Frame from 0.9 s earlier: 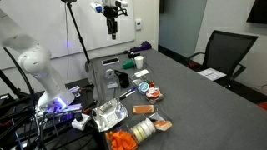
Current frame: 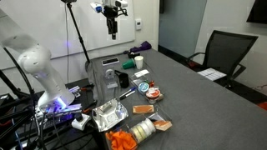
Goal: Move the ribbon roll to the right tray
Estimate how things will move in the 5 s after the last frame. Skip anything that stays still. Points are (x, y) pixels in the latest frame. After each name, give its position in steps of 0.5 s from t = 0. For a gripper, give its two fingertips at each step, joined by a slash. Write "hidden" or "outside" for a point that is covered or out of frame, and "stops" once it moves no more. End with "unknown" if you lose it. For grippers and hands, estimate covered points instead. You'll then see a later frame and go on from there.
gripper: (114, 39)/(110, 34) (114, 39)/(110, 34) (114, 40)/(110, 36) (114, 51)/(110, 45) (112, 57)/(108, 52) (110, 61)/(107, 56) (110, 61)/(107, 57) (108, 66)/(106, 62) (110, 70)/(108, 66) stops

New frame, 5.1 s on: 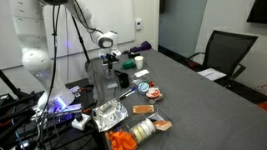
white ribbon roll: (110, 74) (110, 74) (110, 73) (108, 67) (108, 68) (107, 71) (107, 74) (109, 77) (111, 81) stops
gripper: (110, 72)/(109, 68) (110, 73)/(109, 70) (109, 72)/(109, 70) (108, 66)/(108, 65) (109, 66)/(108, 64) (106, 71)/(106, 71) (106, 72)/(106, 72) (108, 76)/(108, 76) (111, 79)/(111, 78) (110, 75)/(110, 74) (110, 69)/(108, 66)

